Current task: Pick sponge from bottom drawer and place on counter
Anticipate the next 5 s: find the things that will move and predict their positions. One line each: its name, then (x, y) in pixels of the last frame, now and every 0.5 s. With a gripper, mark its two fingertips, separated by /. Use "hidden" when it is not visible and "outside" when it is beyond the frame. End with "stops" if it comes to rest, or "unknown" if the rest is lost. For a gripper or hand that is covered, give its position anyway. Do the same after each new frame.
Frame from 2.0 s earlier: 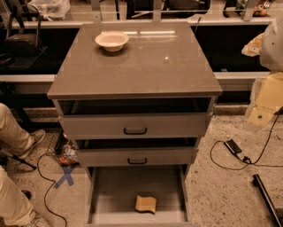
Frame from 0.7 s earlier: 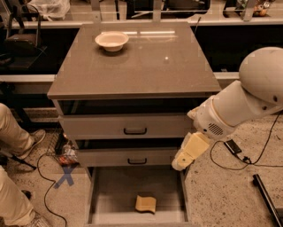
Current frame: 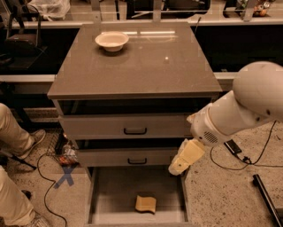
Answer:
robot gripper: (172, 172)/(187, 119) (166, 192)/(184, 142) (157, 207)/(178, 163) (155, 202)/(178, 160) (154, 202)/(176, 162) (153, 206)/(173, 166) (152, 211)/(166, 172) (152, 209)/(164, 172) (151, 210)/(161, 173) (150, 211)/(158, 174) (148, 212)/(156, 176)

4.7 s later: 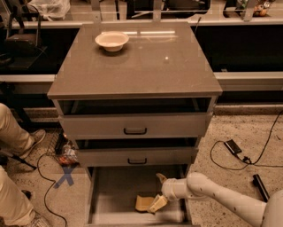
yellow sponge: (146, 204) (146, 204) (146, 204) (146, 204) (146, 204) (146, 202) (146, 201) (147, 200) (152, 196) (156, 194) (163, 190)
robot gripper: (149, 211)/(157, 175) (148, 212)/(155, 177) (146, 213)/(154, 178) (145, 215)/(152, 180) (144, 217)/(152, 183) (142, 211)/(148, 191) (143, 208)/(147, 193) (145, 207)/(148, 192) (150, 204)/(152, 189) (154, 202)/(155, 186) (161, 199)/(162, 182)

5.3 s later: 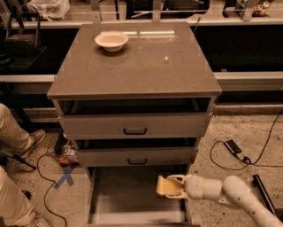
yellow sponge: (169, 186) (184, 178) (191, 174) (194, 173) (198, 158) (202, 123) (202, 110) (200, 85) (195, 64) (185, 51) (176, 44)
robot gripper: (166, 196)/(168, 178) (182, 188)/(183, 168) (188, 185)/(190, 163) (191, 184)/(192, 162) (195, 171)/(195, 147) (199, 137)/(200, 113) (198, 124)/(199, 99) (195, 97)/(198, 73) (189, 76)/(194, 53) (179, 62)/(186, 41) (170, 54)/(177, 35)

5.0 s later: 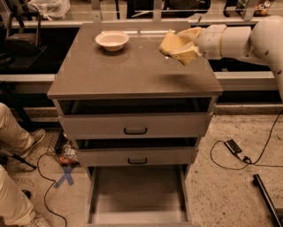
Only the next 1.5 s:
yellow sponge: (176, 44) (169, 43) (165, 41) (158, 58)
robot gripper: (170, 54)/(177, 35) (164, 51)/(171, 33) (158, 49)/(166, 31) (160, 65)/(172, 29)

